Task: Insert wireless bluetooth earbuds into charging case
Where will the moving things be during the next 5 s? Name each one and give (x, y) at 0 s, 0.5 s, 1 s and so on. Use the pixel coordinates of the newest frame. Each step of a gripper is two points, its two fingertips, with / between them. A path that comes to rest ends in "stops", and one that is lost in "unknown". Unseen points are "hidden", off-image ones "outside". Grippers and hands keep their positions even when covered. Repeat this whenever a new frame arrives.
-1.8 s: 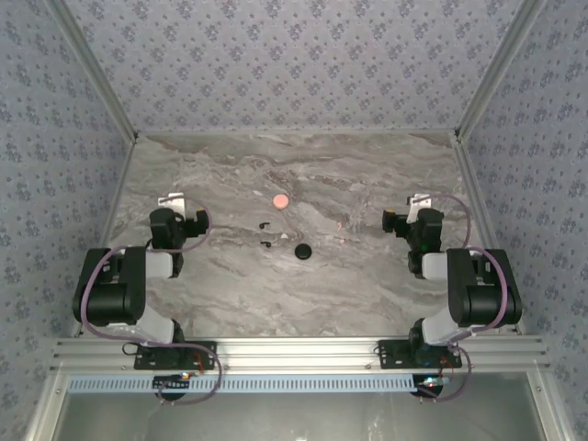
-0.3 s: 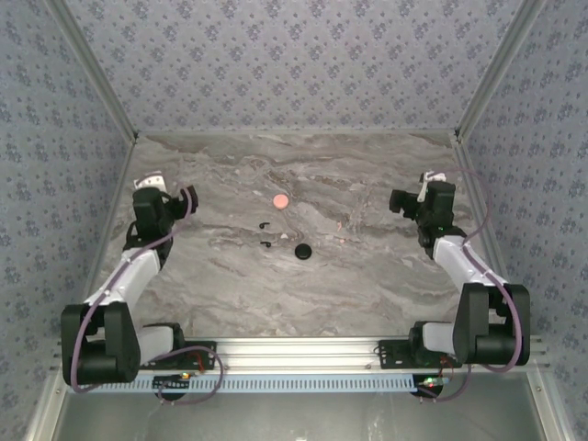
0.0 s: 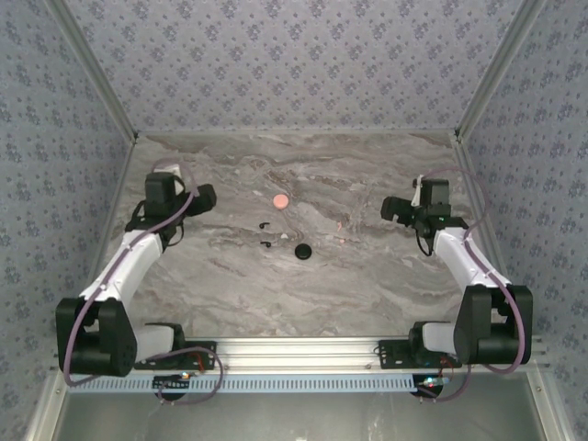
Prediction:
robot's left gripper: (176, 198)/(207, 190) (228, 196)/(256, 194) (260, 191)/(283, 189) (275, 198)/(293, 196) (285, 194)/(301, 192) (275, 188)/(293, 184) (266, 201)/(279, 194) (276, 206)/(286, 200) (278, 206)/(287, 200) (282, 206)/(291, 200) (286, 203)/(293, 197)
robot's right gripper: (398, 202)/(430, 209) (371, 215)/(403, 220) (363, 216)/(395, 220) (362, 217)/(393, 220) (358, 220)/(389, 222) (336, 201)/(365, 204) (310, 187)/(321, 188) (301, 189)/(307, 190) (300, 190)/(305, 191) stops

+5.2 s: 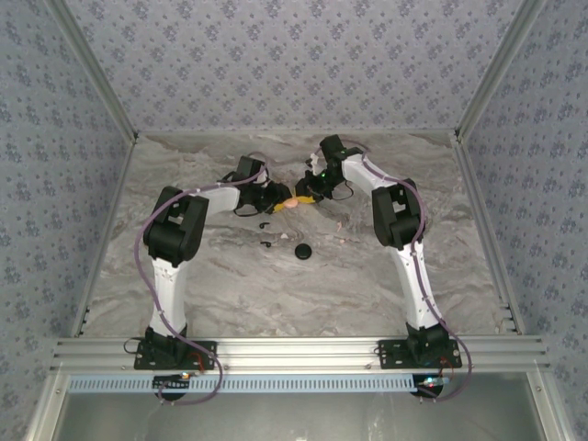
pink charging case: (290, 201) (291, 200) (291, 200) (290, 202) (285, 179) (287, 162) (295, 167) (298, 169) stops
robot's left gripper: (286, 203)/(293, 197) (288, 201)/(294, 196) (289, 200)/(294, 195) (289, 201)/(292, 198) (285, 177)/(288, 175) (286, 159)/(288, 158) (296, 163)/(298, 164) stops
robot's right gripper: (300, 194)/(304, 195) (300, 194)/(305, 195) (300, 195)/(305, 196) (303, 199)/(310, 202) (327, 172)/(339, 175) (326, 158)/(335, 158) (310, 158)/(316, 156) (308, 156)/(312, 154) (306, 158)/(311, 154) (303, 162)/(306, 159) (303, 161)/(306, 159)

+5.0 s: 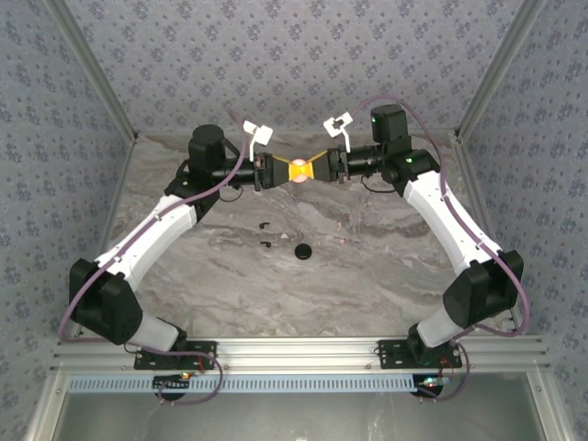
pink charging case: (299, 171) (299, 170) (299, 169) (301, 164) (301, 161) (300, 162) (300, 165) (301, 173) (303, 179) (305, 181) (309, 183)
robot's left gripper: (299, 166)/(300, 167) (299, 165)/(300, 166) (298, 165)/(300, 166) (298, 163)/(300, 165) (295, 158)/(300, 161) (299, 161)/(303, 164) (302, 164)/(304, 165) (301, 162)/(303, 165) (303, 175)/(305, 179) (305, 178)/(307, 183) (308, 185)/(310, 190)
robot's right gripper: (303, 161)/(306, 159) (304, 161)/(308, 157) (305, 159)/(309, 157) (308, 157)/(310, 155) (311, 147)/(313, 146) (309, 150)/(310, 149) (309, 151)/(310, 150) (317, 155)/(326, 150) (316, 169)/(327, 161) (314, 169)/(326, 162) (319, 163)/(332, 156)

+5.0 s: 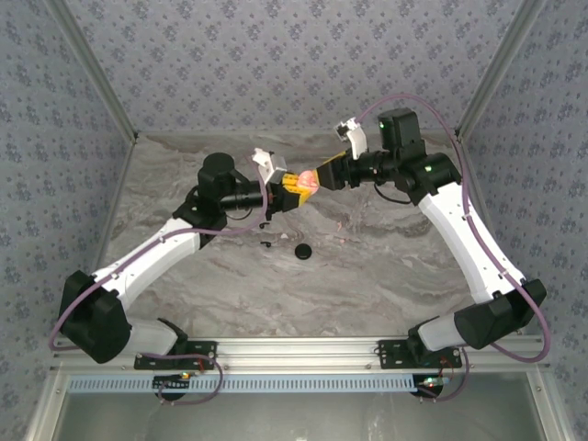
pink charging case: (309, 183) (307, 183) (297, 189) (290, 199) stops
robot's left gripper: (308, 184)/(309, 189) (307, 183)/(309, 187) (297, 190)/(299, 194) (290, 201)/(293, 205) stops
robot's right gripper: (318, 164)/(331, 156) (339, 154)/(358, 150) (360, 191)/(373, 191) (348, 213)/(359, 213) (343, 212)/(355, 212) (339, 214)/(349, 213) (330, 215)/(339, 214) (331, 213)/(340, 211) (334, 215)/(341, 213) (335, 217)/(343, 214) (337, 220)/(343, 218)

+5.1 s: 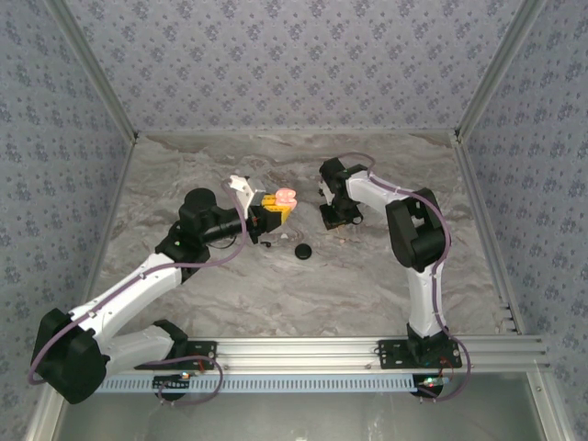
pink charging case: (286, 200) (283, 199) (286, 201) (290, 198) (297, 197) (302, 195) (304, 192) (304, 189) (304, 185) stops
robot's left gripper: (285, 201)/(288, 205) (283, 199)/(286, 203) (287, 203)/(291, 205) (291, 198)/(295, 200) (297, 196)/(300, 199) (304, 195)/(306, 198) (306, 192)/(308, 194) (306, 186)/(309, 189) stops
robot's right gripper: (337, 220)/(343, 218) (338, 220)/(342, 219) (339, 200)/(343, 200) (336, 179)/(340, 179) (328, 163)/(331, 162) (315, 162)/(319, 161) (309, 163)/(313, 161) (306, 164)/(310, 162) (306, 163)/(310, 162) (305, 165)/(309, 163) (305, 169)/(311, 166)

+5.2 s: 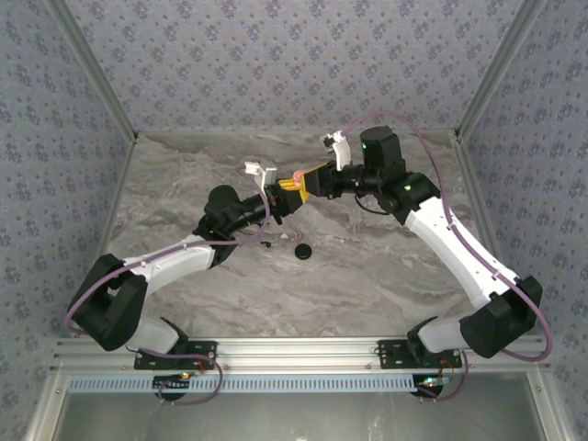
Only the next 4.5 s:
pink charging case: (303, 184) (304, 184) (304, 185) (305, 185) (305, 185) (306, 187) (306, 189) (305, 192) (300, 194) (296, 194)
pink earbud: hidden hidden (309, 185) (309, 185) (309, 185) (309, 187) (310, 189) (309, 192) (304, 194) (301, 194)
robot's left gripper: (306, 182)/(308, 185) (306, 182)/(309, 185) (305, 185)/(308, 188) (306, 185)/(308, 188) (307, 185)/(309, 188) (308, 186)/(310, 189) (311, 188)/(314, 191) (307, 193)/(310, 196) (299, 194)/(303, 198) (295, 194)/(299, 198)
robot's right gripper: (305, 168)/(312, 165) (306, 169)/(317, 164) (325, 166)/(331, 164) (324, 170)/(328, 168) (318, 174)/(322, 172) (313, 177)/(317, 175) (311, 176)/(316, 174) (329, 169)/(338, 167) (352, 202)/(361, 202) (357, 238)/(361, 237)

